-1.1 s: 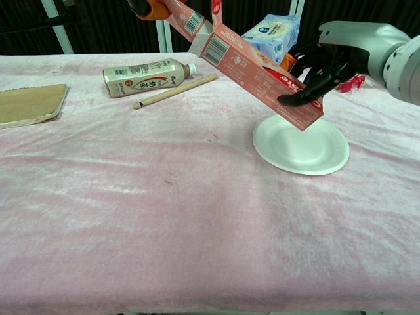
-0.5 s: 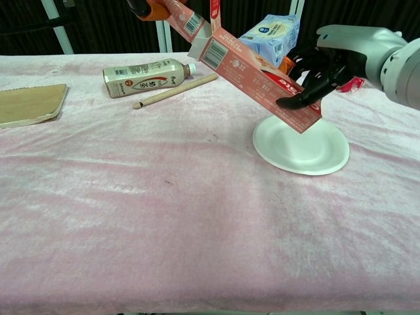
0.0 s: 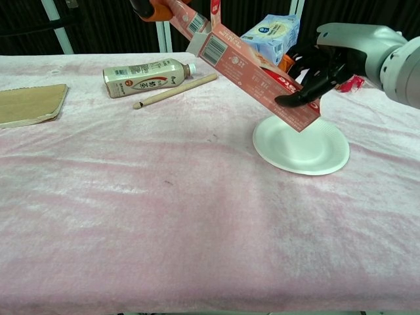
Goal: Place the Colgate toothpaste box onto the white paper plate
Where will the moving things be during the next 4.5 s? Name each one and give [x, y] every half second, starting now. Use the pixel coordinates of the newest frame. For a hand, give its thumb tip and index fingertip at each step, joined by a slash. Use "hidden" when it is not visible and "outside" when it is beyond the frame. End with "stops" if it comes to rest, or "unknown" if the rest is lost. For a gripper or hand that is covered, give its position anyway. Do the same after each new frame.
pink Colgate toothpaste box: [259, 76] [253, 54] [260, 36] [283, 12] [303, 16] [319, 61] [336, 113] [320, 138] stops
left robot hand: [171, 13]/[188, 1] outside outside outside outside [74, 47]/[69, 0] outside outside outside outside
right robot hand: [276, 100]/[278, 69] [267, 81]/[274, 51] [264, 64]/[271, 37] [283, 34]/[297, 11] [303, 36]/[318, 14] [329, 85]/[339, 57] [348, 135]/[350, 107] [337, 146]/[332, 113] [352, 140]/[346, 74] outside

